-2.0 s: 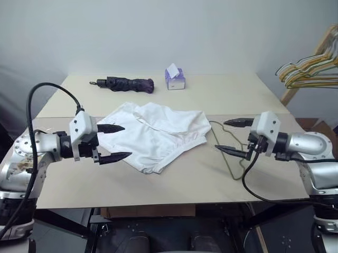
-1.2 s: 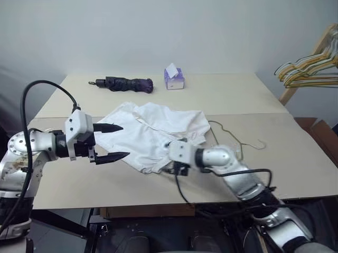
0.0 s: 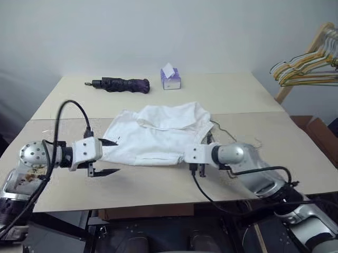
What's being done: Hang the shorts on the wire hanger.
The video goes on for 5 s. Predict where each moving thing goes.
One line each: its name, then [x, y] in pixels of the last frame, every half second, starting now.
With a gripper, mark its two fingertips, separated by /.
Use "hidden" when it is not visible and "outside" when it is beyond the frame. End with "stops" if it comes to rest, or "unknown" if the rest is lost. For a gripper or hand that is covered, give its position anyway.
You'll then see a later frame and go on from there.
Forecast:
white shorts: [157, 135] [159, 135] [157, 140] [157, 134] [152, 103] [148, 73] [151, 116] [149, 140] [147, 160] [147, 164] [147, 164]
olive green wire hanger: [232, 146] [232, 146] [229, 145] [228, 145] [228, 145] [228, 145] [225, 144] [222, 143] [219, 143] stops
left gripper: [118, 144]/[120, 169] [109, 150]/[108, 158] [108, 159]/[108, 163] [103, 150]/[103, 153] [96, 95]/[96, 98] [89, 41]/[90, 43] [105, 119]/[105, 121] [108, 172]/[108, 175] [117, 206]/[112, 216] [120, 157]/[117, 185] [142, 127]/[149, 146]
right gripper: [185, 156]/[185, 159] [189, 150]/[188, 153] [193, 151]/[193, 154] [201, 142]/[201, 144] [201, 97]/[200, 100] [201, 53]/[200, 56] [200, 109]/[200, 112] [199, 138]/[200, 142] [199, 161]/[201, 167] [216, 144]/[213, 166] [236, 144]/[226, 159]

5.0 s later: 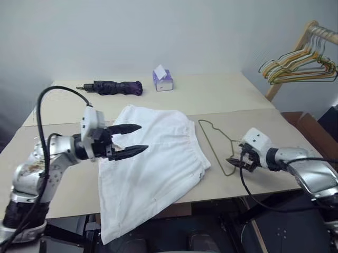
olive green wire hanger: [219, 143] [221, 143] [233, 141] [226, 94] [196, 96] [194, 99] [189, 106] [184, 120] [186, 126] [198, 131] [220, 136]
left gripper: [142, 127]/[149, 146] [161, 129]/[164, 150] [166, 124]/[170, 144] [159, 95]/[167, 111] [163, 111]/[168, 126] [168, 128]/[169, 131] [158, 127]/[158, 130] [152, 133]/[152, 135] [155, 135]/[155, 138] [153, 130]/[153, 144] [149, 124]/[151, 144]
right gripper: [236, 144]/[226, 159] [228, 158]/[226, 160] [237, 154]/[236, 156] [253, 104]/[251, 106] [224, 94]/[223, 96] [222, 95]/[221, 98] [221, 99]/[216, 112] [215, 121]/[212, 133] [206, 137]/[206, 140] [216, 145]/[215, 148] [227, 155]/[226, 158]

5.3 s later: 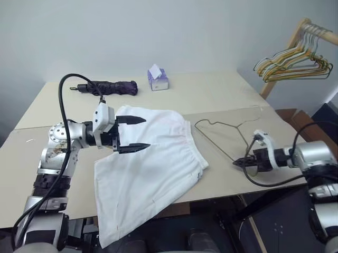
white shorts: [147, 164] [147, 164] [147, 164] [150, 163] [153, 161] [154, 160] [153, 162] [150, 166] [146, 168] [144, 168] [143, 167]
olive green wire hanger: [233, 138] [232, 137] [226, 139] [219, 138] [213, 135] [215, 130] [205, 123] [181, 116] [173, 120] [171, 119] [170, 109]
left gripper: [147, 121]/[151, 144] [145, 121]/[149, 145] [143, 120]/[148, 145] [140, 120]/[145, 144] [138, 120]/[143, 144] [139, 120]/[144, 145] [136, 110]/[142, 135] [130, 93]/[135, 120] [150, 105]/[149, 130] [147, 128]/[148, 131] [145, 125]/[145, 128]
right gripper: [233, 162]/[233, 164] [232, 161]/[232, 164] [229, 163]/[229, 165] [224, 161]/[224, 163] [217, 158]/[217, 160] [219, 153]/[219, 155] [217, 142]/[217, 144] [205, 129]/[205, 131] [200, 132]/[199, 135] [200, 132]/[199, 135] [210, 119]/[205, 135]

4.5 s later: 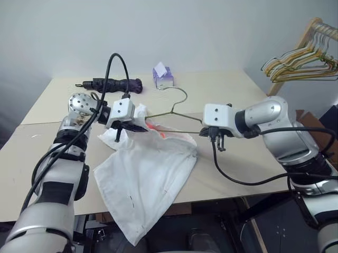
white shorts: [144, 168] [143, 167] [141, 168] [140, 169] [140, 168] [143, 170] [146, 172] [145, 173] [153, 168] [166, 159] [168, 157]
olive green wire hanger: [171, 119] [170, 109] [166, 107] [165, 107] [164, 108] [158, 121] [153, 134] [146, 140] [150, 134] [162, 121] [166, 114]
left gripper: [147, 128]/[148, 131] [145, 125]/[145, 128] [141, 127]/[141, 129] [140, 127]/[140, 129] [139, 129]/[139, 131] [133, 135]/[133, 137] [127, 141]/[127, 143] [124, 144]/[124, 147] [129, 138]/[128, 141] [138, 128]/[138, 130] [139, 115]/[143, 126]
right gripper: [200, 132]/[199, 135] [210, 119]/[205, 135] [207, 140]/[198, 153] [194, 143]/[188, 150] [183, 141]/[181, 143] [188, 140]/[186, 142] [192, 139]/[191, 141] [195, 131]/[190, 138] [193, 125]/[188, 136] [190, 124]/[187, 137] [190, 130]/[189, 132]

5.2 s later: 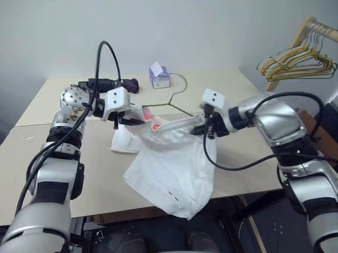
white shorts: [168, 157] [185, 164] [203, 161] [209, 159] [237, 146] [263, 137] [292, 139] [300, 142] [302, 144] [303, 145] [305, 146]
olive green wire hanger: [168, 111] [206, 122] [231, 123] [238, 119] [276, 105] [307, 93] hidden hidden hidden hidden hidden
left gripper: [140, 107]/[146, 123] [132, 68]/[143, 93] [154, 59]/[168, 81] [160, 62]/[175, 82] [182, 53]/[199, 72] [202, 46]/[219, 65] [207, 42]/[225, 61] [207, 42]/[224, 61] [192, 58]/[208, 77] [169, 81]/[185, 100] [146, 105]/[161, 124]
right gripper: [191, 130]/[190, 133] [220, 145]/[220, 148] [242, 141]/[242, 143] [250, 134]/[250, 137] [270, 120]/[269, 123] [294, 109]/[293, 112] [325, 102]/[324, 105] outside [318, 101]/[311, 106] [292, 92]/[275, 101] [266, 84]/[240, 96]

